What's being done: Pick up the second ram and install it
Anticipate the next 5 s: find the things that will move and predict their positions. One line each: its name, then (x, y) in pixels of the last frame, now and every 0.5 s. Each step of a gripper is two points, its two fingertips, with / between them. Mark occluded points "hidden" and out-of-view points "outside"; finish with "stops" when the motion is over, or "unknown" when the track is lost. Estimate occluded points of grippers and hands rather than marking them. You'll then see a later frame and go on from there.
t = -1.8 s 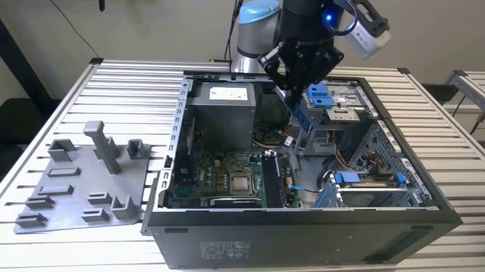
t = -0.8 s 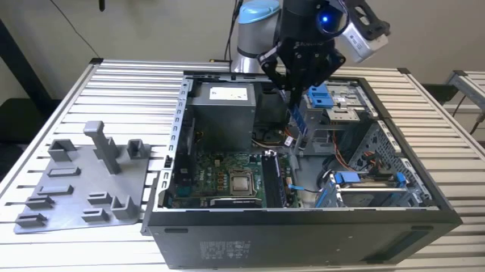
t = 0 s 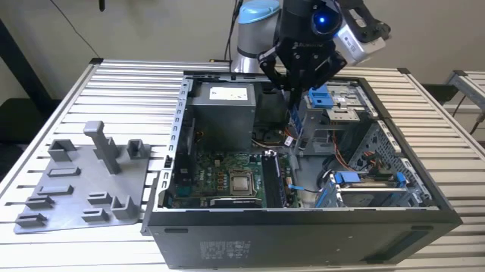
blue RAM stick: (293, 110) (293, 111) (293, 111) (293, 112) (293, 113) (293, 116) (292, 119) (292, 121) (291, 124) (291, 128) (290, 132)
gripper: (293, 104)/(290, 104) (293, 105)/(290, 105) (292, 105)/(290, 105) (292, 105)/(290, 105) (293, 106)/(290, 106) (292, 108)/(290, 108) (292, 111)/(289, 111) (292, 113)/(289, 113) (291, 114)/(289, 114) (291, 119)/(288, 119) (290, 123)/(287, 123)

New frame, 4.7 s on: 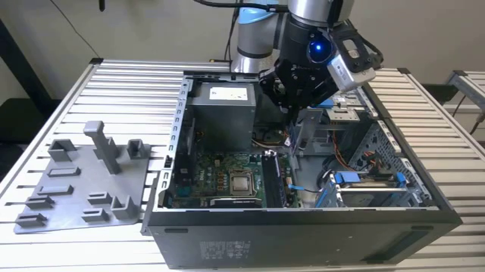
blue RAM stick: (290, 129) (289, 135) (288, 139) (287, 142) (287, 145) (286, 149) (285, 152) (284, 155) (282, 158) (281, 161) (280, 164)
gripper: (290, 120)/(288, 120) (289, 125)/(287, 125) (288, 129)/(286, 129) (286, 132)/(284, 132) (286, 134)/(283, 134) (285, 137)/(283, 138) (284, 141)/(282, 141) (283, 144)/(281, 144) (282, 147)/(280, 147) (281, 150)/(279, 150) (279, 153)/(277, 153)

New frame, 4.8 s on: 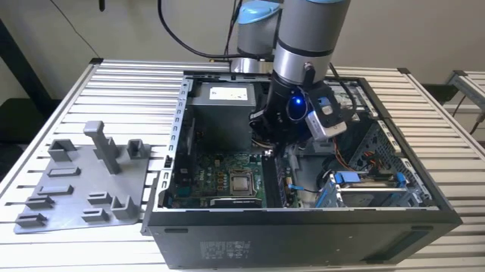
blue RAM stick: (280, 162) (279, 166) (279, 169) (278, 172) (278, 174) (277, 175) stops
gripper: (280, 152)/(277, 152) (278, 155)/(276, 155) (277, 159)/(275, 158) (276, 162)/(274, 162) (275, 166)/(273, 166) (274, 167)/(272, 167) stops

